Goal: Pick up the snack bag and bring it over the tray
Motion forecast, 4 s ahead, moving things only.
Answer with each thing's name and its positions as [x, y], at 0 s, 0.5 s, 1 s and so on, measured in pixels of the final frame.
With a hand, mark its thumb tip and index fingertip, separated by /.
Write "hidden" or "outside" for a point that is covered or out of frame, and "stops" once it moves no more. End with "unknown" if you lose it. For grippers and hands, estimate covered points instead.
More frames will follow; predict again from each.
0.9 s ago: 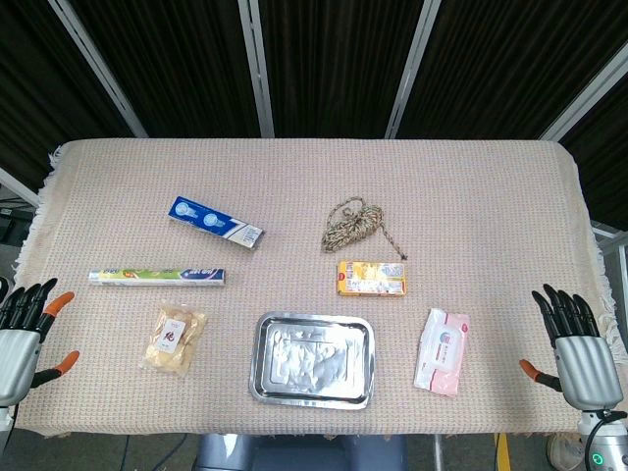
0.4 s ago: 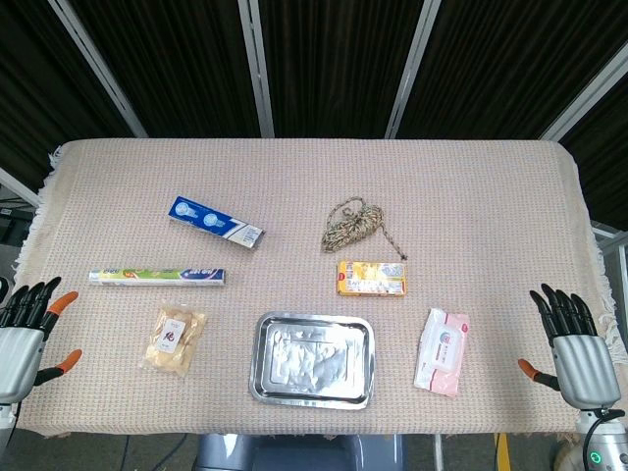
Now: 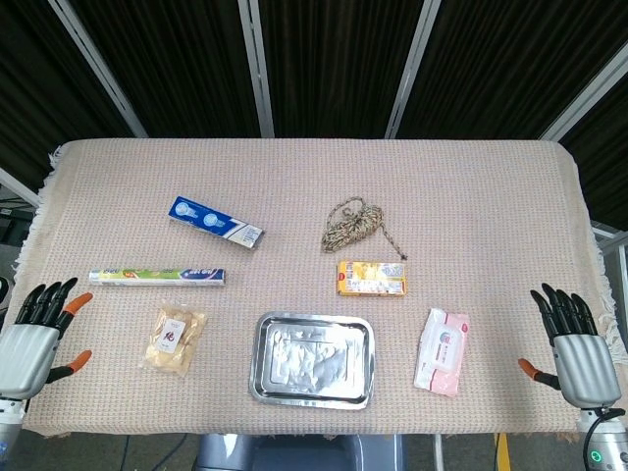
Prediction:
clear snack bag with white label: [174, 339] [174, 339] [174, 339] [175, 337] [183, 332] [224, 334] [281, 346] [304, 351] [304, 351]
left robot hand: [90, 351]/[91, 294] [129, 368]/[148, 306] [152, 371]/[174, 309] [172, 364]/[191, 309] [186, 351]/[199, 310] [224, 353]/[243, 310] [266, 360]/[297, 307] [233, 349]/[257, 289] [182, 335]/[196, 272]

